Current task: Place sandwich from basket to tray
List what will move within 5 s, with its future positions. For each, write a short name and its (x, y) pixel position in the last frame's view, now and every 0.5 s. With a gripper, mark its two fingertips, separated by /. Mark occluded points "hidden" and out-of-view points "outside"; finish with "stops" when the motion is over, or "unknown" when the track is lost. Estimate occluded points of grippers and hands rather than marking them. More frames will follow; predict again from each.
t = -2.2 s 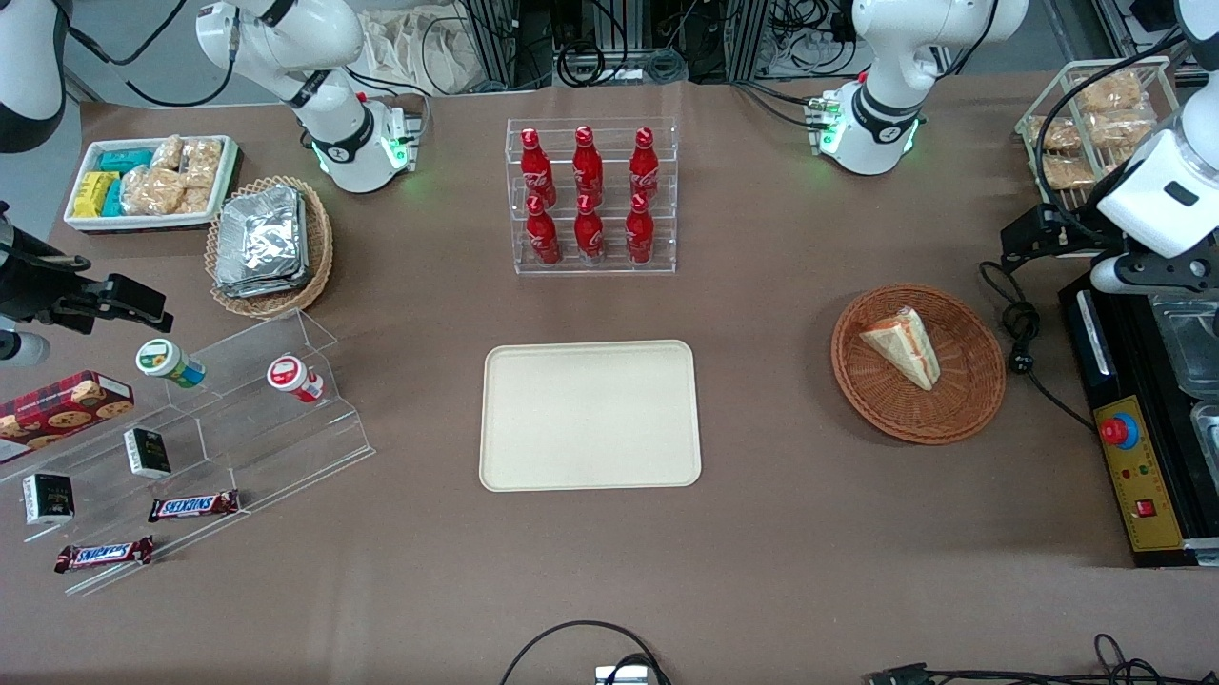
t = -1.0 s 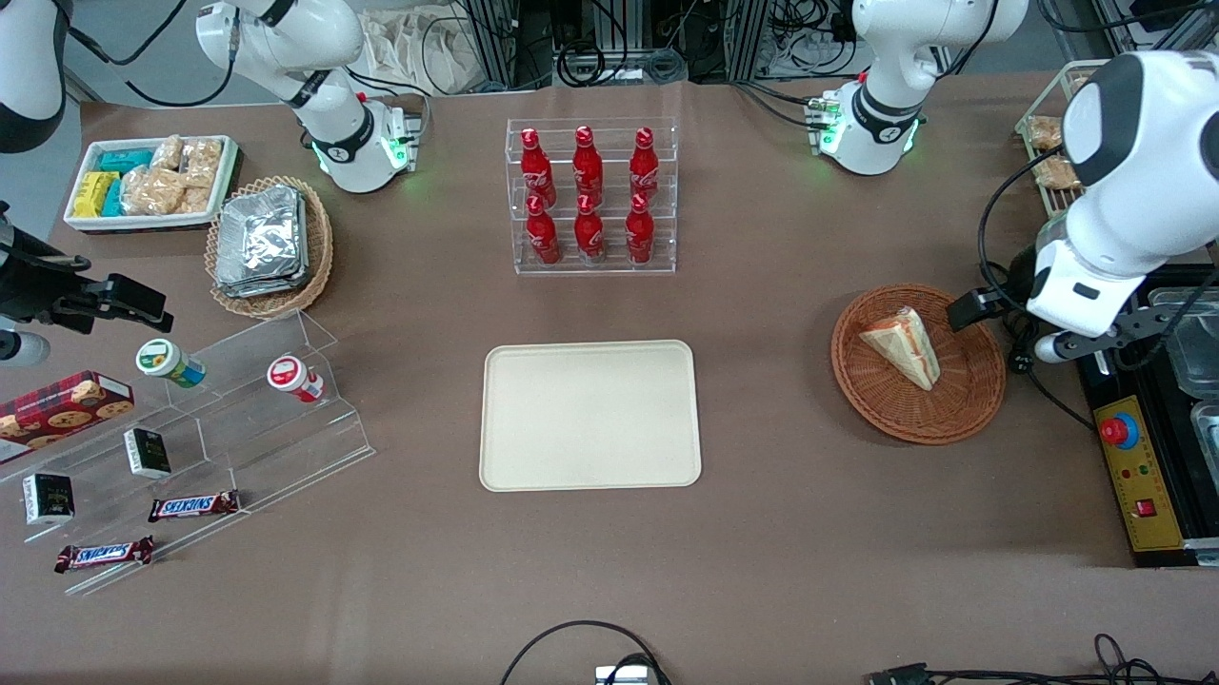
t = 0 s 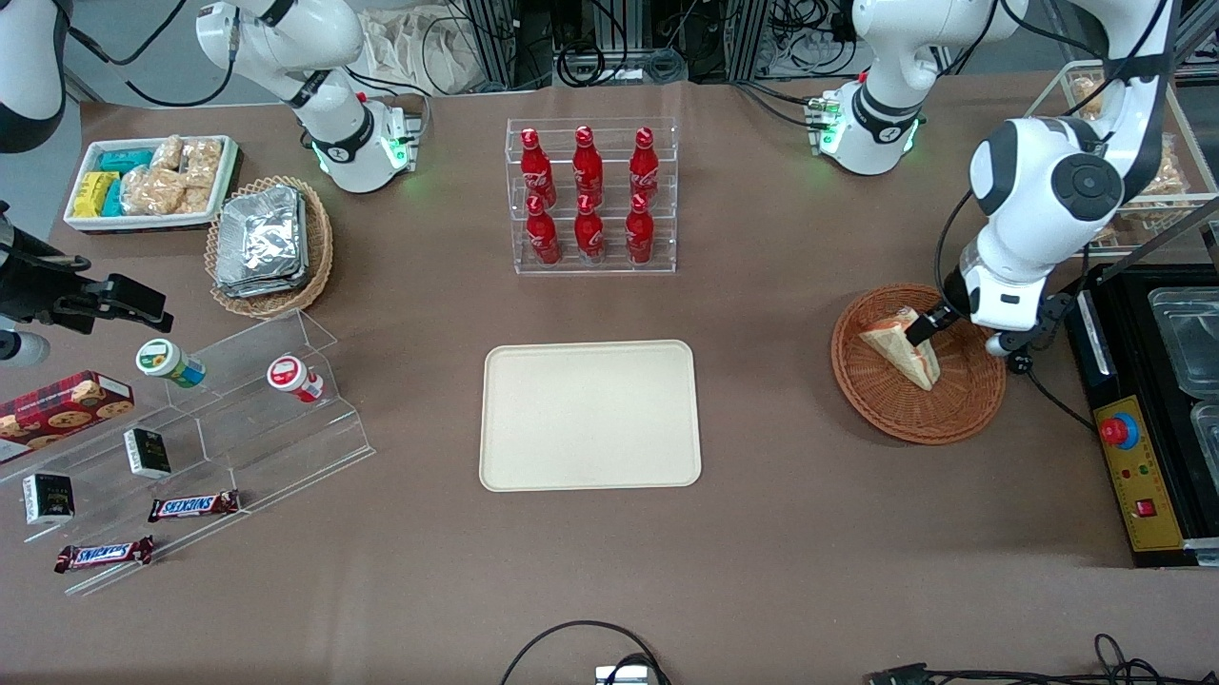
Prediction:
wrapped triangular sandwich: (905, 346) (905, 346) (905, 346) (905, 346) (902, 350) (908, 346) (880, 345) (845, 344) (787, 357) (724, 374) (679, 394)
gripper: (914, 341)/(954, 312) (900, 341)/(936, 312) (889, 346)/(923, 317) (885, 345)/(908, 326) (890, 339)/(898, 334) (901, 328)/(910, 324) (887, 316)/(898, 315) (843, 317)/(853, 317) (780, 318)/(790, 320) (728, 336)/(738, 337) (678, 356)/(688, 357)

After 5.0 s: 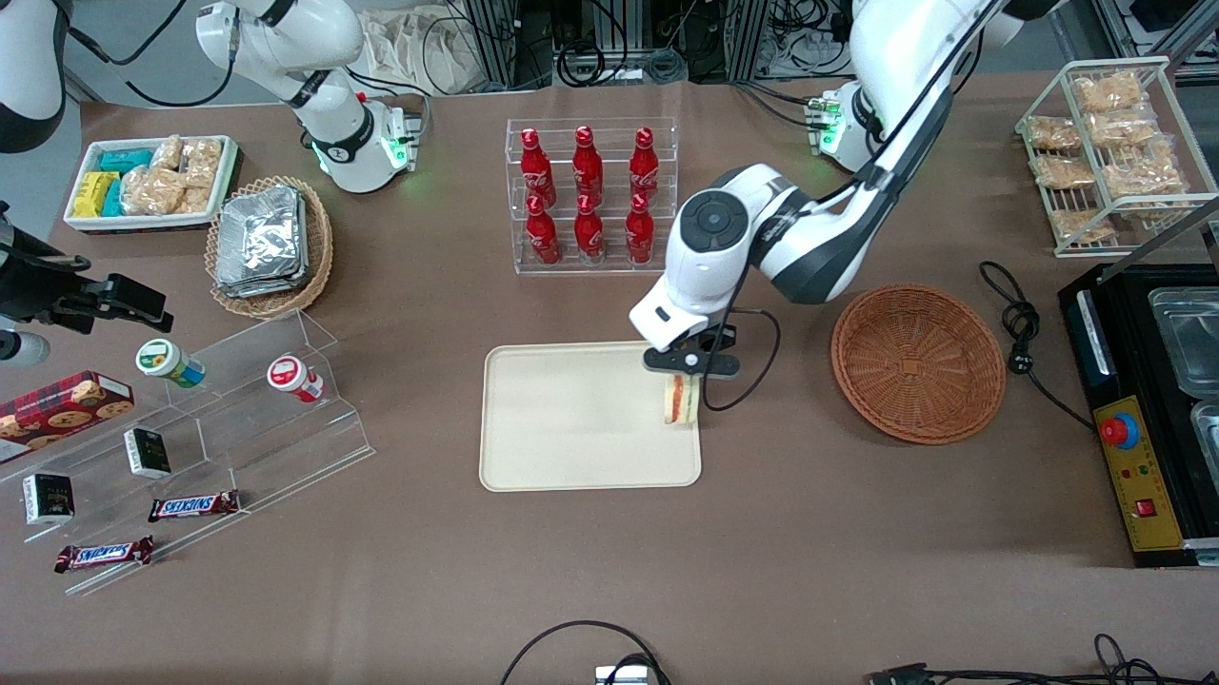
wrapped triangular sandwich: (680, 394) (660, 399) stops
gripper: (681, 355)/(690, 356) (658, 367)/(667, 368) (656, 371)/(664, 372) (650, 373)/(670, 375) (639, 381)/(683, 383) (651, 401)/(706, 393) (758, 417)/(823, 397) (821, 399)/(890, 381) (884, 374)/(958, 359) (968, 324)/(1050, 316) (1000, 270)/(1084, 267)

